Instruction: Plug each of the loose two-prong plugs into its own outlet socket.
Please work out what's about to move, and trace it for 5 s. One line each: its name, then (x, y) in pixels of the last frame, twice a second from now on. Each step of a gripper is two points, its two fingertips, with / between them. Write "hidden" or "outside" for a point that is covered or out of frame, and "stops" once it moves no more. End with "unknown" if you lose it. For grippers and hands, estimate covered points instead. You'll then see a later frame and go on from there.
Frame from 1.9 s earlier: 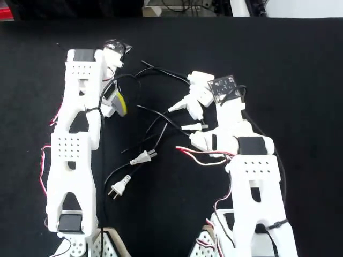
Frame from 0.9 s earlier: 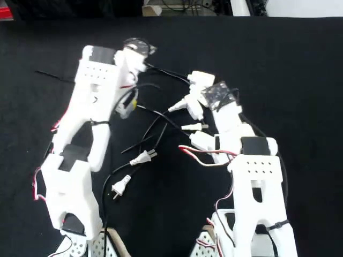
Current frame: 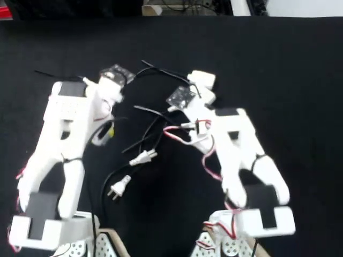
white outlet socket with black cord: (202, 142) (200, 143) (202, 132) (174, 131) (141, 142) (131, 146) (131, 147) (131, 147) (131, 147) (129, 146) (126, 146)
white two-prong plug with black cord: (143, 157) (143, 157) (143, 157) (143, 157) (143, 157) (143, 157) (143, 157) (143, 157) (143, 157) (143, 154) (144, 150)
left gripper: (110, 132)/(95, 123) (108, 145)/(95, 137) (102, 151)/(88, 143) (89, 153)/(75, 147) (78, 164)/(65, 158) (73, 170)/(60, 163) (72, 167)/(59, 161) (85, 164)/(73, 157) (121, 162)/(110, 151) (133, 157)/(123, 143) (131, 152)/(122, 139)
right gripper: (194, 149)/(209, 135) (195, 150)/(206, 136) (196, 138)/(207, 125) (169, 136)/(179, 124) (137, 148)/(144, 134) (134, 143)/(142, 129) (144, 127)/(155, 112) (169, 121)/(183, 106) (218, 128)/(233, 118) (226, 142)/(242, 133) (215, 153)/(231, 143)

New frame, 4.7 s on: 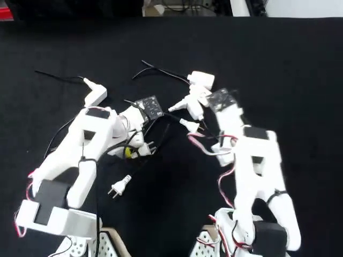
white outlet socket with black cord: (127, 146) (125, 146) (123, 147) (121, 147) (119, 148) (119, 148) hidden hidden hidden hidden hidden
left gripper: (132, 153)/(122, 139) (130, 151)/(122, 139) (122, 154)/(109, 142) (114, 157)/(96, 144) (101, 160)/(79, 148) (76, 160)/(50, 156) (75, 163)/(51, 159) stops
right gripper: (219, 149)/(235, 140) (213, 155)/(228, 146) (210, 157)/(224, 147) (206, 158)/(221, 148) (196, 160)/(208, 148) (160, 163)/(168, 147) (145, 163)/(149, 147) (140, 160)/(143, 145) (139, 160)/(141, 147) (138, 157)/(139, 147) (136, 154)/(137, 146)

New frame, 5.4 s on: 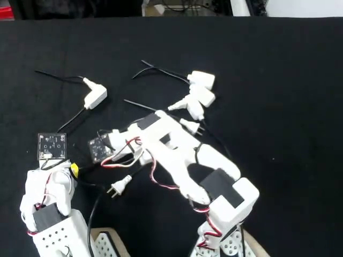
white two-prong plug with black cord: hidden hidden (144, 137) (141, 141) (137, 147) (139, 133) (135, 133) hidden hidden hidden hidden
left gripper: (75, 163)/(51, 160) (81, 157)/(55, 153) (87, 152)/(59, 147) (110, 146)/(82, 138) (138, 140)/(109, 129) (112, 120)/(80, 117) (79, 141)/(46, 141) (87, 162)/(64, 156) stops
right gripper: (134, 152)/(135, 145) (139, 148)/(142, 141) (145, 144)/(150, 137) (141, 147)/(146, 140) (136, 152)/(141, 146) (135, 137)/(142, 130) (129, 140)/(134, 134) (128, 133)/(134, 127) (125, 130)/(132, 124) (125, 130)/(132, 125) (125, 133)/(131, 127)

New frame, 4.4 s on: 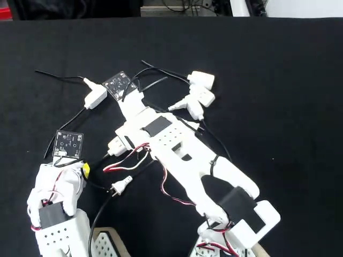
white outlet socket with black cord: (121, 143) (122, 143) (122, 143) (122, 143) (122, 143) (122, 143) (124, 141) (129, 133) hidden hidden hidden
left gripper: (87, 163)/(64, 156) (87, 163)/(64, 156) (87, 163)/(64, 156) (86, 160)/(63, 154) (95, 155)/(72, 149) (119, 156)/(96, 143) (135, 152)/(114, 136) (137, 141)/(122, 128) (125, 121)/(112, 111) (111, 103)/(99, 95) (109, 100)/(94, 90)
right gripper: (125, 130)/(132, 124) (125, 132)/(131, 127) (122, 136)/(132, 128) (127, 145)/(141, 132) (152, 149)/(165, 136) (184, 146)/(197, 135) (203, 144)/(217, 134) (203, 144)/(217, 135) (203, 145)/(217, 135) (203, 145)/(217, 135) (201, 139)/(215, 129)

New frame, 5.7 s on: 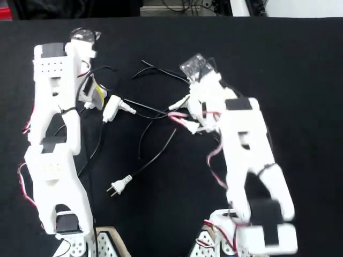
white outlet socket with black cord: (111, 109) (111, 109) (111, 109) (108, 109) (105, 110) (101, 108) stops
white two-prong plug with black cord: (126, 107) (125, 107) (125, 109) (119, 109) (113, 109) (108, 99) hidden hidden (107, 96) stops
white two-prong plug with black cord: (191, 126) (191, 126) (191, 126) hidden hidden (187, 120) stops
white outlet socket with inserted plug: (190, 107) (190, 107) (186, 105) (167, 91) (147, 77) (104, 58) (93, 78) (89, 83) (85, 82) stops
left gripper: (102, 108)/(76, 92) (104, 118)/(80, 107) (100, 138)/(78, 128) (91, 145)/(74, 139) (81, 153)/(70, 150) (77, 152)/(67, 150) (76, 151)/(66, 150) (77, 151)/(66, 150) (77, 151)/(66, 150) stops
right gripper: (195, 118)/(211, 107) (188, 111)/(205, 101) (182, 109)/(193, 100) (163, 95)/(174, 84) (144, 80)/(156, 69) (104, 63)/(115, 52) (91, 82)/(102, 71) (141, 80)/(156, 71) (194, 78)/(212, 68) (198, 97)/(211, 84) (195, 100)/(203, 86)

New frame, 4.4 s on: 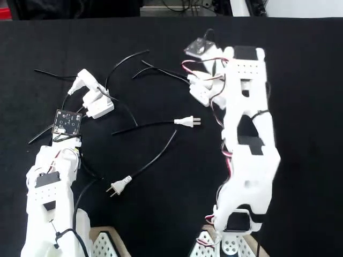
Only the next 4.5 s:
white outlet socket with black cord: (202, 95) (202, 94) (199, 95) (189, 83) hidden hidden hidden hidden hidden hidden
left gripper: (78, 150)/(66, 150) (78, 150)/(66, 150) (88, 151)/(65, 149) (88, 151)/(65, 149) (88, 151)/(65, 149) (69, 155)/(46, 155) (61, 158)/(35, 157) (81, 159)/(54, 154) (84, 163)/(60, 157) (86, 166)/(63, 159)
right gripper: (198, 96)/(213, 84) (195, 100)/(204, 86) (193, 101)/(202, 87) (183, 88)/(192, 75) (162, 109)/(171, 95) (144, 146)/(151, 132) (136, 171)/(140, 158) (135, 179)/(137, 167) (138, 182)/(140, 170) (140, 181)/(142, 168)

